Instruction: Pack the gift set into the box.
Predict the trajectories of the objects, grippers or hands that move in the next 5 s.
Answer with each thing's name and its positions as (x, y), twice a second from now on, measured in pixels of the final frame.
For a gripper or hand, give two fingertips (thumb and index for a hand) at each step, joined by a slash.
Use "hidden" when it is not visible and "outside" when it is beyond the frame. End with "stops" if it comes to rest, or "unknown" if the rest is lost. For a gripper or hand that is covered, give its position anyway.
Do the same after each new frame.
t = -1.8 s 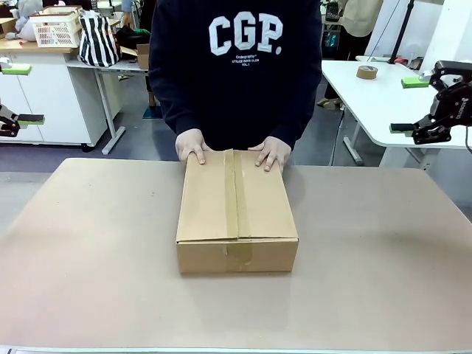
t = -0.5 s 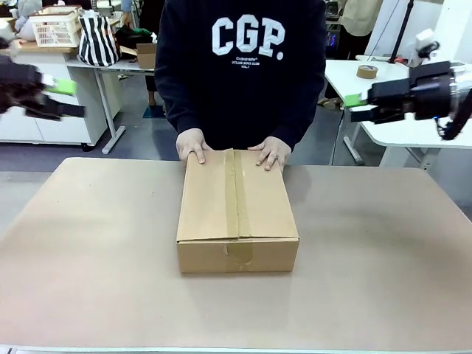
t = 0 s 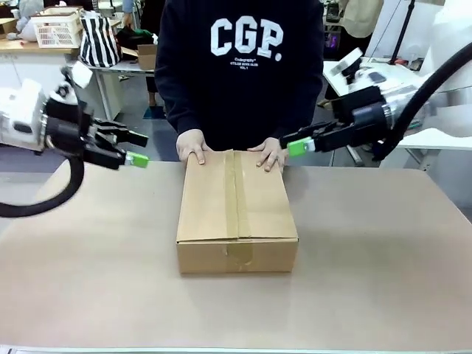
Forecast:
hand on the left: (213, 151)/(202, 164) (212, 151)/(200, 164) (211, 151)/(200, 164) (212, 151)/(201, 164) (212, 151)/(201, 164) (218, 149)/(209, 160) (230, 144)/(227, 152) (243, 138)/(246, 144) outside outside (267, 146)/(263, 154)
hand on the right: (248, 150)/(258, 165) (247, 149)/(257, 165) (246, 149)/(257, 165) (247, 149)/(258, 165) (247, 149)/(258, 165) (251, 148)/(261, 163) (262, 147)/(270, 158) (273, 145)/(278, 152) outside outside outside
robot's left gripper: (148, 163)/(149, 141) (146, 164)/(145, 143) (182, 170)/(175, 144) (213, 217)/(211, 187) (214, 218)/(212, 188) stops
robot's right gripper: (280, 148)/(288, 151) (281, 153)/(291, 157) (266, 183)/(283, 202) (263, 180)/(271, 199) (255, 188)/(262, 209) stops

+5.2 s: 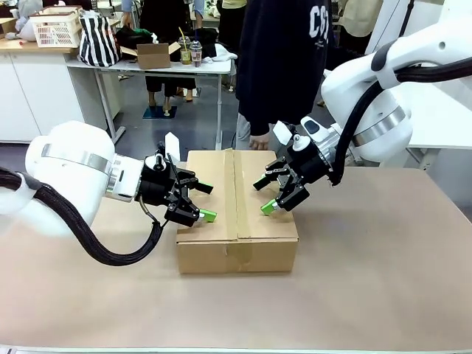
brown packing tape roll: hidden (334, 65) (265, 89) (254, 98) (239, 101) (230, 107) (231, 117) (232, 132) (234, 141) (236, 151) (237, 157)
hand on the left: (267, 146)/(263, 154) (271, 121)/(272, 130) (253, 83)/(255, 94) (252, 82)/(254, 89) (237, 89)/(239, 103) (229, 95)/(227, 101) (229, 117)/(229, 125) (234, 166)/(233, 178) (235, 199)/(233, 214) (236, 233)/(232, 250) (239, 254)/(234, 272)
hand on the right: outside (327, 58)/(330, 69) (269, 75)/(268, 83) (262, 83)/(259, 91) (240, 80)/(244, 90) (228, 83)/(235, 95) (229, 96)/(238, 109) (231, 116)/(241, 127) (233, 129)/(244, 138) (235, 141)/(246, 148) (236, 148)/(247, 155)

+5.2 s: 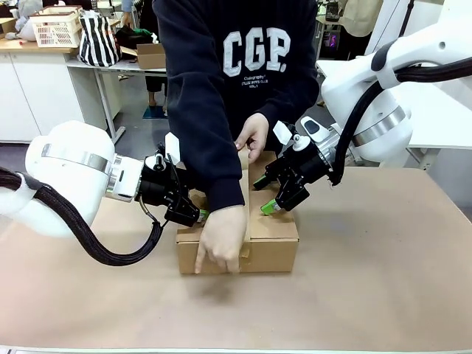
brown packing tape roll: (237, 158) (237, 157) (235, 145) (234, 132) (232, 126) (232, 135) (232, 142) (232, 148) (254, 146) (286, 141) hidden
hand on the left: (240, 255)/(235, 272) (254, 208)/(244, 237) (246, 165)/(243, 192) (242, 153)/(240, 176) (238, 148)/(239, 169) (236, 150)/(239, 169) (236, 150)/(240, 167) (235, 149)/(241, 164) (234, 151)/(242, 165) (234, 152)/(243, 165) outside
hand on the right: (237, 148)/(247, 156) (234, 142)/(246, 152) (233, 131)/(245, 139) (232, 118)/(243, 126) (230, 114)/(241, 122) (229, 127)/(240, 132) (230, 136)/(240, 140) (230, 142)/(240, 146) (246, 135)/(259, 141) (280, 124)/(289, 134) outside

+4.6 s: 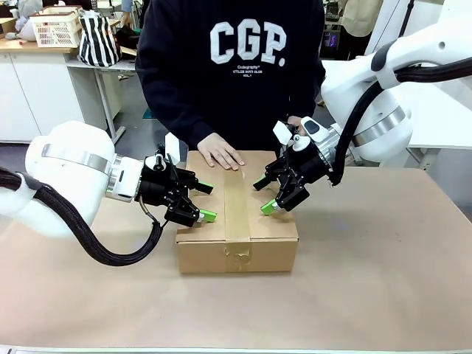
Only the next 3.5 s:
hand on the left: (234, 152)/(243, 164) outside outside outside (181, 159)/(176, 165) stops
hand on the right: (288, 122)/(296, 133) outside outside outside outside (304, 157)/(309, 165) (300, 161)/(307, 168) (301, 162)/(308, 168)
robot's left gripper: (215, 218)/(213, 190) (215, 218)/(213, 190) (215, 218)/(213, 190) (215, 218)/(213, 190) (218, 218)/(216, 194) (198, 181)/(200, 183) (128, 137)/(140, 164) (112, 132)/(128, 164)
robot's right gripper: (255, 190)/(262, 211) (255, 190)/(262, 211) (255, 190)/(262, 211) (255, 190)/(262, 211) (254, 190)/(262, 209) (270, 169)/(284, 161) (317, 175)/(327, 144) (346, 164)/(357, 132)

